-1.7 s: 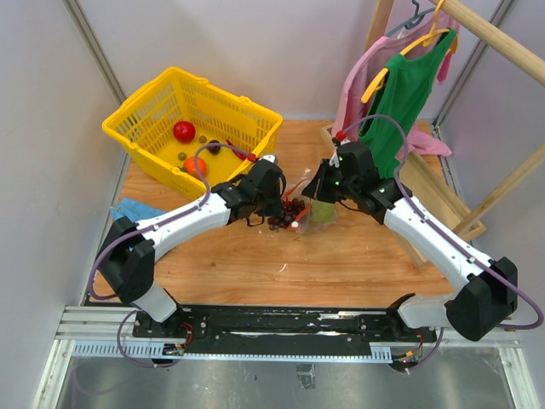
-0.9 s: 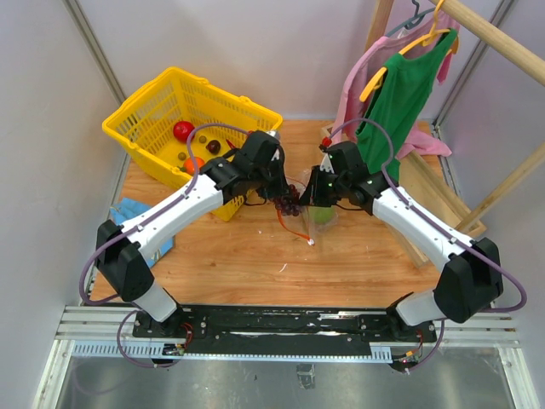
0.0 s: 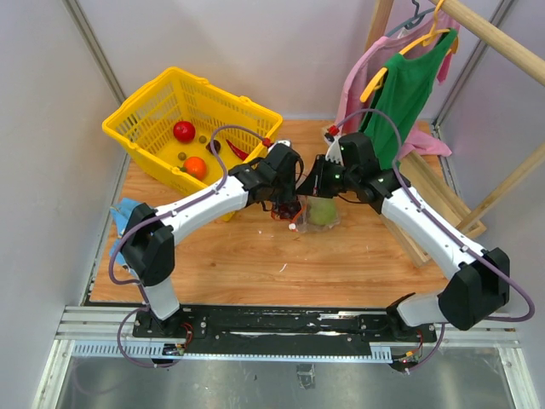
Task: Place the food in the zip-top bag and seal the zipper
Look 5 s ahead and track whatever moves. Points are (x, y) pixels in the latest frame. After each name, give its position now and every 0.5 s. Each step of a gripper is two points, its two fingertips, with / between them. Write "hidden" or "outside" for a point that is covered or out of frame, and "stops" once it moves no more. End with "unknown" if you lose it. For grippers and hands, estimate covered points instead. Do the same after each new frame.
clear zip-top bag: (308, 206) (308, 206) (308, 205) (311, 202) (312, 195) (313, 195) (315, 201) (315, 199) (315, 201) stops
red grape bunch: (287, 208) (288, 209) (288, 212) (295, 210) (304, 204) (311, 208) (314, 214) (310, 212) (310, 212) (311, 217) (310, 221)
robot's left gripper: (285, 196)/(295, 196) (272, 189)/(290, 189) (268, 204)/(282, 203) (277, 202)/(280, 201) (286, 181)/(286, 181) (293, 188)/(293, 188) (292, 196)/(292, 196) (297, 189)/(297, 189) (296, 188)/(296, 188) (293, 189)/(293, 189) (289, 203)/(289, 203)
robot's right gripper: (297, 191)/(297, 191) (301, 190)/(301, 191) (300, 191)/(300, 191) (301, 191)/(301, 191) (321, 187)/(322, 187) (335, 185)/(336, 185) (331, 182)/(335, 183) (320, 206)/(337, 206) (328, 224)/(334, 224) (326, 184)/(327, 184) (327, 201)/(328, 201)

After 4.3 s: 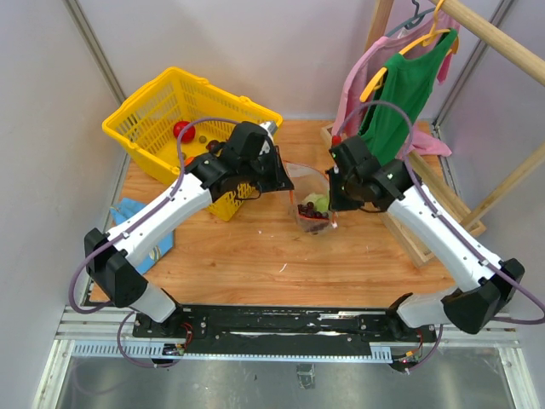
green cabbage: (317, 206) (326, 213) (333, 213) (330, 211) stops
robot's left gripper: (293, 186)/(293, 186) (289, 203)/(289, 203) (285, 202)/(285, 202) (280, 199)/(284, 199) (273, 185)/(291, 184) (242, 158)/(267, 154) (219, 155)/(243, 150) (223, 177)/(245, 175) (229, 191)/(249, 189) (237, 189)/(240, 189) (231, 178)/(231, 178)
robot's right gripper: (330, 207)/(331, 207) (332, 205)/(333, 205) (336, 192)/(337, 192) (338, 193)/(339, 193) (331, 190)/(332, 190) stops

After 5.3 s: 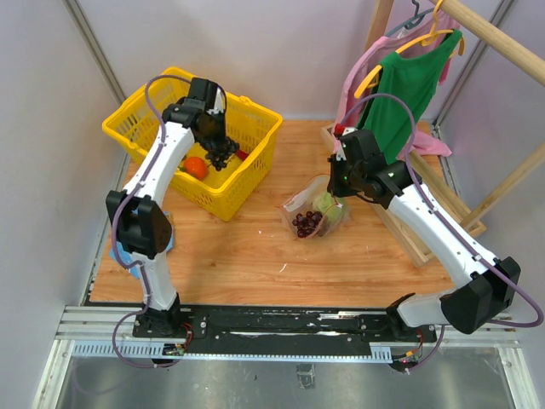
red grape bunch: (307, 223) (307, 223) (306, 223) (304, 223) (303, 223) (305, 224) (302, 224) (300, 223) (298, 221) (296, 217) (294, 218)
green cabbage: (328, 208) (328, 208) (328, 208) (329, 209) (329, 209) (329, 209) (330, 209) (331, 209) (330, 210) (326, 213) (321, 219)
black grape bunch: (221, 153) (245, 137) (288, 175) (300, 201) (294, 206) (305, 214) (302, 215) (297, 217) (296, 213) (297, 205) (299, 205)
robot's left gripper: (225, 148)/(226, 148) (247, 131)/(248, 131) (290, 171)/(291, 172) (304, 198)/(305, 198) (300, 203)/(301, 203) (313, 207)/(315, 208) (300, 199)/(318, 208) (269, 198)/(292, 207) (261, 210)/(280, 218) (282, 198)/(282, 198) (274, 195)/(274, 195)
robot's right gripper: (329, 188)/(330, 188) (327, 188)/(328, 188) (325, 187)/(325, 187) (321, 186)/(322, 186) (320, 187)/(321, 187) (318, 186)/(319, 186) (319, 187)/(320, 187) (318, 187)/(319, 187) (321, 187)/(321, 187) (330, 184)/(331, 184) (344, 191)/(345, 191)

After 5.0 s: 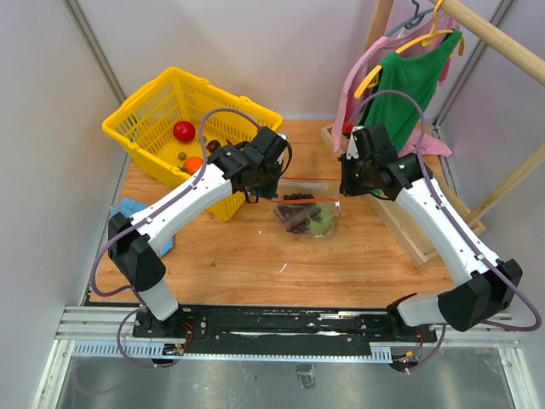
red-yellow mango: hidden hidden hidden hidden hidden hidden hidden hidden (212, 176) (217, 159) (230, 146)
robot's left gripper: (272, 195)/(272, 195) (274, 192)/(274, 192) (276, 188)/(277, 188) (263, 170)/(286, 172) (209, 139)/(239, 135) (186, 161)/(213, 155) (192, 188)/(217, 183) (198, 196)/(220, 192) (202, 191)/(220, 187) (207, 157)/(227, 153) (238, 144)/(258, 146)
robot's right gripper: (342, 190)/(343, 190) (332, 185)/(333, 185) (338, 180)/(338, 180) (332, 181)/(333, 181) (330, 182)/(331, 182) stops

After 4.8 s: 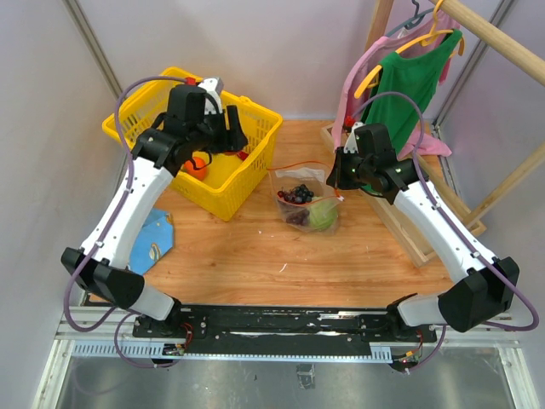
red-yellow mango: (230, 146) hidden hidden (309, 216) stops
orange fruit: (194, 168) hidden (194, 168) (194, 168) (194, 168) (194, 168) (194, 168) (194, 168) (199, 169) (205, 170) (210, 162)
robot's left gripper: (227, 141)/(247, 141) (280, 161)/(298, 168) (304, 183)/(322, 191) (299, 184)/(321, 194) (282, 172)/(310, 183) (229, 154)/(259, 156) (188, 156)/(217, 151) (181, 163)/(207, 156) (190, 174)/(212, 169) (196, 176)/(218, 170) (200, 165)/(223, 159)

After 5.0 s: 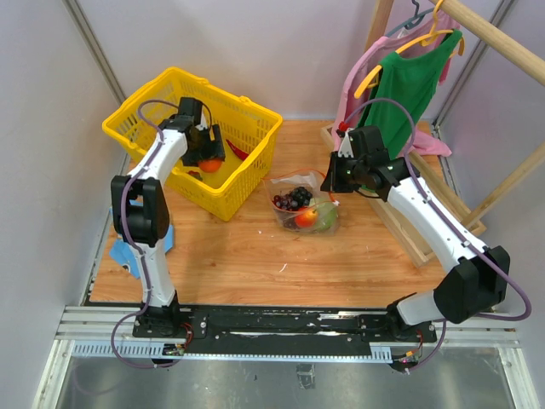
orange fruit: (210, 161) (221, 150) (249, 137) (291, 165) (298, 189) (288, 199) stops
robot's left gripper: (201, 165)/(224, 159) (211, 152)/(235, 147) (239, 143)/(265, 145) (284, 167)/(308, 179) (286, 189)/(310, 200) (279, 188)/(305, 200) (277, 186)/(305, 198) (253, 157)/(284, 163) (203, 145)/(234, 142) (189, 165)/(216, 161) (188, 184)/(211, 180)

